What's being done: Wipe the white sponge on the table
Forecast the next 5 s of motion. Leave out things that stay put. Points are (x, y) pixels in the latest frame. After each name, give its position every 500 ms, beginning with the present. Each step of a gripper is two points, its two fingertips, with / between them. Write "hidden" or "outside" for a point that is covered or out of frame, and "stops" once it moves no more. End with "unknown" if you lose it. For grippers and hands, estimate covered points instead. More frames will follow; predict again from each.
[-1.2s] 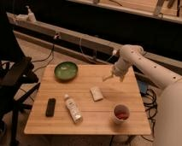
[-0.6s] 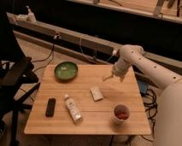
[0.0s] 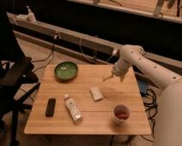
robot's right gripper: (106, 81)/(121, 82) (106, 82)/(121, 82) (106, 82)/(121, 82) (107, 82)/(120, 82) (108, 87)/(117, 87) (107, 86)/(118, 85) (98, 87)/(113, 85) (89, 94)/(103, 89) (91, 95)/(100, 91) (91, 95)/(104, 90) (86, 96)/(99, 91)

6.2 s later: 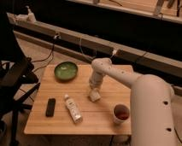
white sponge: (94, 95) (92, 95) (92, 94) (95, 93) (98, 93) (101, 93) (104, 93) stops
robot's right gripper: (89, 96)/(95, 93) (90, 94)/(96, 92) (92, 93)/(98, 91) (91, 91)/(97, 89) (94, 90)/(95, 90) (99, 92)/(100, 92) (106, 92)/(107, 92) (107, 83)/(109, 82) (105, 85)/(110, 84) (106, 84)/(111, 83) (108, 86)/(113, 85)

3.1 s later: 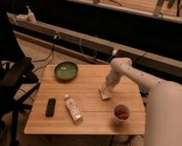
white sponge: (105, 93) (105, 93) (104, 93) (104, 93) (104, 93) (104, 93) (104, 93) (104, 93) (99, 91) (102, 93) (96, 95)
robot's right gripper: (107, 90)/(108, 90) (105, 82)/(109, 82) (105, 86)/(111, 85) (106, 84)/(111, 83) (107, 86)/(112, 85) (103, 87)/(108, 86) (101, 89)/(106, 88) (104, 90)/(109, 89) (100, 89)/(105, 88) (102, 90)/(108, 89) (100, 91)/(101, 91)

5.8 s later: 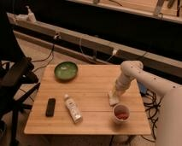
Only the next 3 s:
white sponge: (113, 98) (111, 94) (108, 89) (105, 85) (105, 86) (105, 87) (104, 88)
robot's right gripper: (115, 96)/(116, 96) (117, 87)/(118, 87) (107, 80)/(110, 80) (107, 83)/(113, 82) (104, 84)/(110, 83) (108, 86)/(113, 85) (107, 86)/(112, 85)

